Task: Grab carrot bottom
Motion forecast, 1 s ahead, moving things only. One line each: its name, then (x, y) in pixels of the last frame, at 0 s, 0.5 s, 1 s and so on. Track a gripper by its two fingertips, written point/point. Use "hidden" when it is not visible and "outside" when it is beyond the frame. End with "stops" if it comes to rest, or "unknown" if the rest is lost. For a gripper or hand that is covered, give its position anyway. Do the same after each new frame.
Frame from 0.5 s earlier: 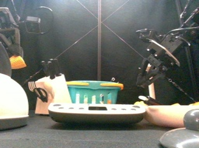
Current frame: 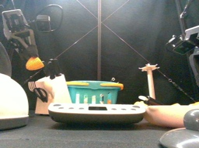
robot's right gripper: (196, 92)/outside (177, 106)/(197, 109) (184, 113)/outside

